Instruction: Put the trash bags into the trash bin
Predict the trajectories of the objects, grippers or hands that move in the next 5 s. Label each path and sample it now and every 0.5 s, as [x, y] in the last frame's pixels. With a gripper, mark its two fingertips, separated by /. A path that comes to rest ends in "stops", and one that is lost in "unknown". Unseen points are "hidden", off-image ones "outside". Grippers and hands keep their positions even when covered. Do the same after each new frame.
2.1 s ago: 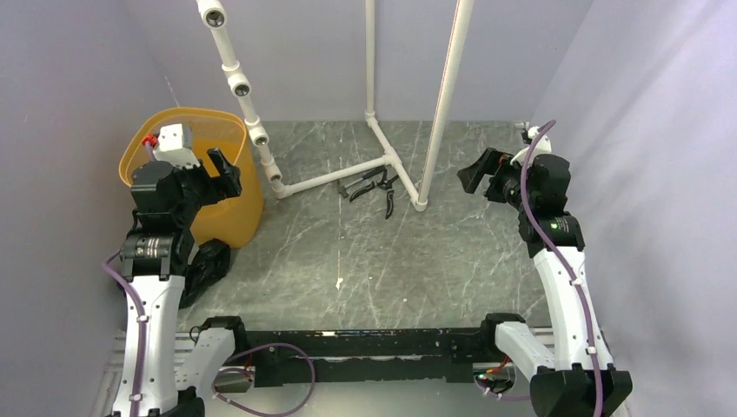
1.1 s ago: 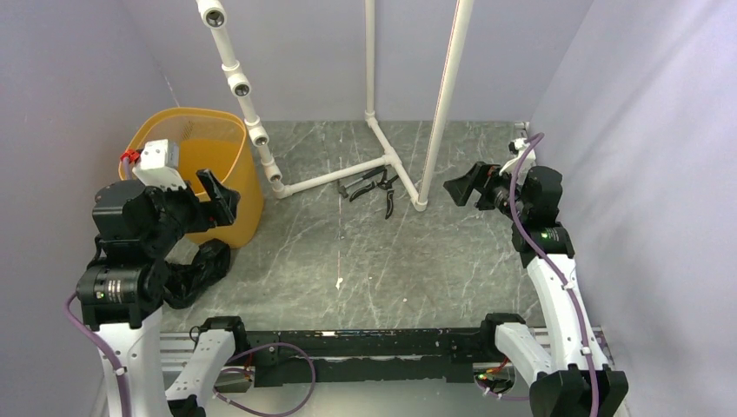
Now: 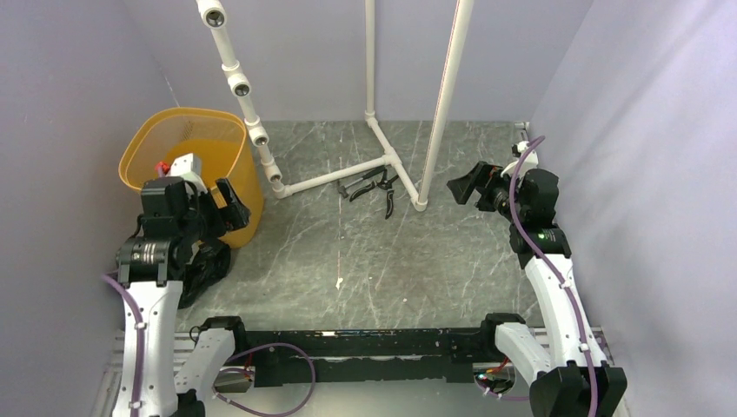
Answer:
orange trash bin: [196, 175] [200, 160] [201, 154] [201, 154] [201, 151] stops
robot's left gripper: [215, 222]/[248, 211] [223, 190]/[254, 180] [228, 186]/[257, 175] [222, 211]/[252, 199] [210, 204]/[242, 191] [216, 187]/[246, 175] [222, 214]/[251, 202] [208, 253]/[233, 228] [205, 279]/[224, 252] [225, 267]/[225, 267] [257, 244]/[257, 244]
robot's right gripper: [450, 182]/[477, 186] [449, 184]/[475, 188] [445, 178]/[468, 184] [431, 184]/[449, 185] [428, 189]/[445, 188] [429, 193]/[448, 191] [406, 200]/[426, 197] [386, 201]/[414, 196] stops

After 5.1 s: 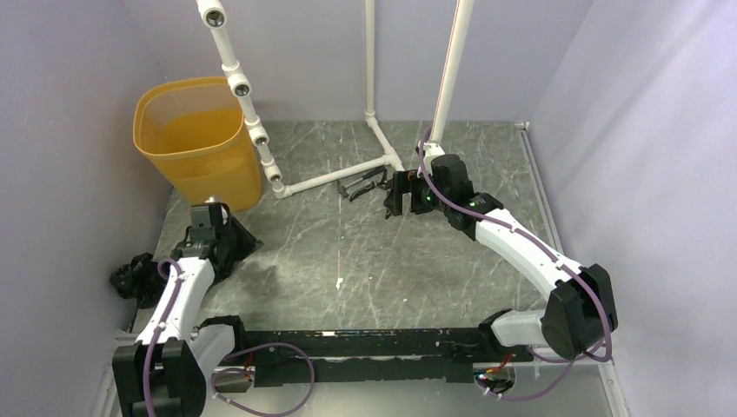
black trash bag: [176, 274] [177, 276] [187, 273] [230, 256] [296, 247] [343, 251] [343, 249] [342, 252] [339, 262] [334, 271] [333, 274]
robot's left gripper: [260, 244]/[261, 243] [203, 263]/[226, 238] [228, 252]/[228, 252] [275, 230]/[275, 230] [359, 253]/[362, 254] [320, 236]/[348, 240] [254, 256]/[285, 242] [266, 265]/[293, 249] [287, 268]/[305, 253] [294, 250]/[294, 250] [283, 257]/[305, 243]
robot's right gripper: [385, 203]/[414, 197] [384, 203]/[413, 197] [386, 204]/[415, 199] [383, 206]/[412, 201] [374, 204]/[399, 198] [374, 208]/[399, 199] [345, 242]/[365, 226] [330, 262]/[345, 247] [335, 274]/[336, 270] [335, 273]/[339, 254] [321, 236]/[340, 222]

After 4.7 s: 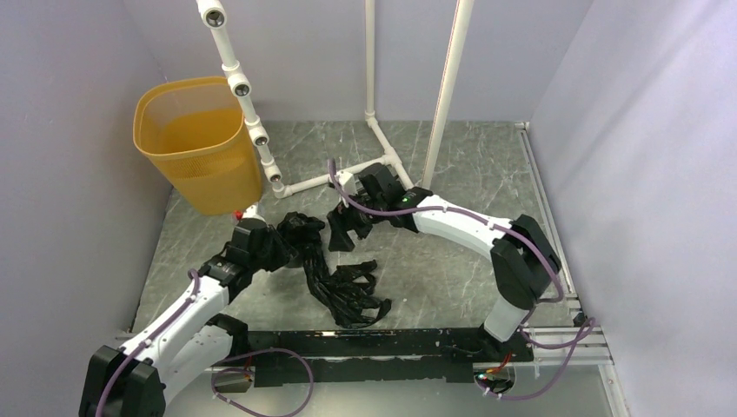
black trash bag: [333, 274] [333, 274] [333, 273] [331, 269] [334, 276] [340, 268] [346, 268] [349, 273] [351, 276] [353, 269] [354, 260]
robot's left gripper: [294, 253]/[296, 252] [280, 252]/[301, 236] [280, 257]/[299, 240] [292, 243]/[292, 243] [309, 229]/[309, 229] [305, 233]/[306, 233] [286, 225]/[312, 225] [305, 210]/[321, 208] [321, 210]/[328, 214] [326, 220]/[326, 220] [289, 204]/[289, 204]
robot's right gripper: [329, 249]/[343, 230] [319, 231]/[338, 218] [318, 231]/[337, 218] [320, 232]/[340, 219] [325, 225]/[337, 214] [357, 207]/[357, 207] [359, 216]/[359, 215] [364, 229]/[364, 228] [371, 244]/[371, 244] [373, 233]/[373, 233] [404, 196]/[404, 195]

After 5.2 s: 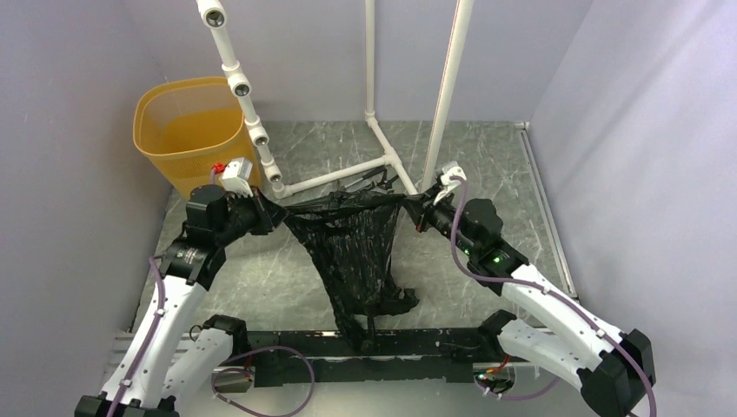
black trash bag: [354, 257] [377, 244] [378, 244] [378, 244] [378, 244] [378, 244] [378, 242] [377, 245] [375, 248] stops
robot's left gripper: [287, 210]/[287, 210] [265, 219]/[288, 214] [301, 240]/[318, 239] [342, 259]/[358, 264] [365, 288]/[381, 303] [367, 302]/[384, 314] [369, 291]/[370, 291] [353, 279]/[353, 279] [350, 289]/[350, 289] [350, 288]/[350, 288] [349, 282]/[352, 286]
robot's right gripper: [402, 197]/[402, 197] [414, 189]/[417, 189] [392, 210]/[417, 196] [390, 246]/[407, 231] [390, 260]/[402, 242] [394, 248]/[414, 228] [401, 236]/[426, 221] [376, 274]/[383, 249] [361, 272]/[354, 237] [358, 285]/[343, 254] [345, 273]/[344, 271]

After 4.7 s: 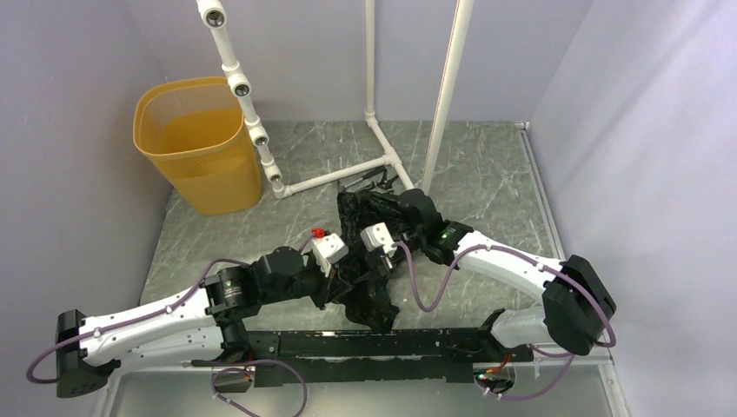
robot's left gripper: [351, 286]/[351, 286] [345, 274]/[357, 291] [351, 273]/[360, 283] [353, 268]/[360, 276] [346, 264]/[356, 271] [349, 265]/[353, 268] [346, 263]/[346, 263] [337, 267]/[337, 267] [329, 269]/[329, 269] [328, 270]/[328, 270] [322, 270]/[322, 270]
robot's right gripper: [352, 282]/[342, 262] [342, 265]/[342, 265] [342, 259]/[342, 259] [343, 258]/[343, 258] [343, 258]/[343, 258] [344, 259]/[344, 259] [349, 265]/[350, 231] [370, 267]/[386, 239] [380, 302]/[391, 281] [375, 316]/[384, 296] [368, 322]/[375, 303]

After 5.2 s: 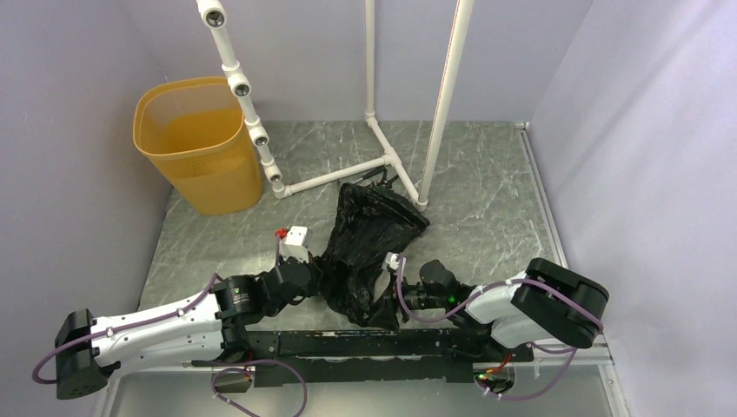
black trash bag: [367, 249] [367, 248] [369, 243] [373, 238] [375, 239] [375, 243] [372, 250] [363, 254] [358, 255] [358, 254] [347, 220]
robot's left gripper: [321, 271]/[321, 271] [321, 271]/[321, 271] [320, 270]/[320, 270] [351, 265]/[351, 265] [357, 268]/[357, 268] [349, 265]/[349, 265] [331, 269]/[331, 269] [304, 275]/[304, 275] [299, 278]/[299, 278] [299, 279]/[299, 279] [297, 231]/[297, 231]
robot's right gripper: [367, 323]/[373, 306] [365, 312]/[367, 307] [360, 292]/[362, 288] [356, 283]/[358, 278] [352, 291]/[355, 282] [345, 303]/[350, 288] [366, 316]/[373, 297] [370, 326]/[377, 307] [364, 327]/[371, 307] [362, 318]/[364, 312] [356, 208]/[356, 208]

